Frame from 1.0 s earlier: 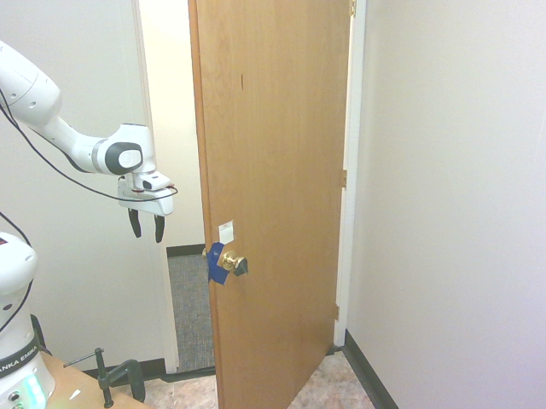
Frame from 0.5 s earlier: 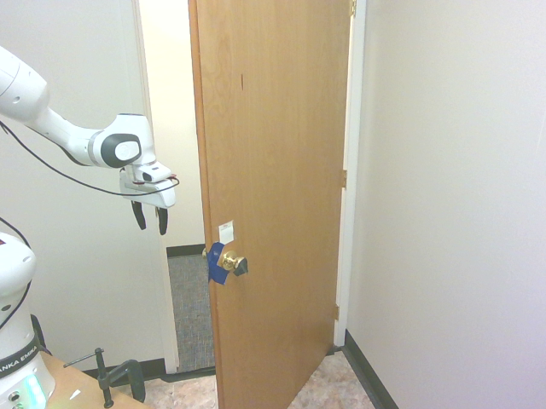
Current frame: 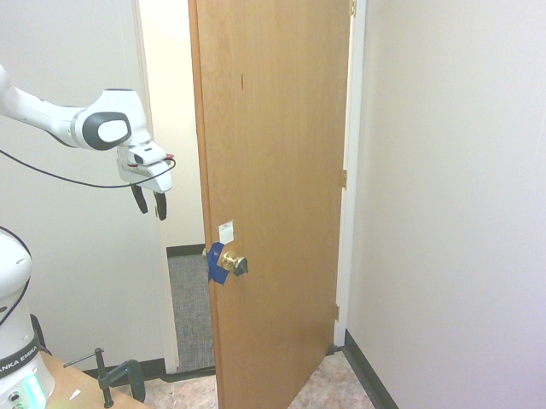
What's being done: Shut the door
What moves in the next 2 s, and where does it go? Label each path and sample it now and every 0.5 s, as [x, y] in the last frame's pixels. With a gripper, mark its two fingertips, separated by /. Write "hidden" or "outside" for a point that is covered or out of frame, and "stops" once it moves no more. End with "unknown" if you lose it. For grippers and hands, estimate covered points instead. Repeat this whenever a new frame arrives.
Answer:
robot gripper: [145, 213]/[163, 220] [174, 209]/[189, 219] [203, 204]/[215, 217] [217, 204]/[229, 218] [228, 205]/[240, 219]

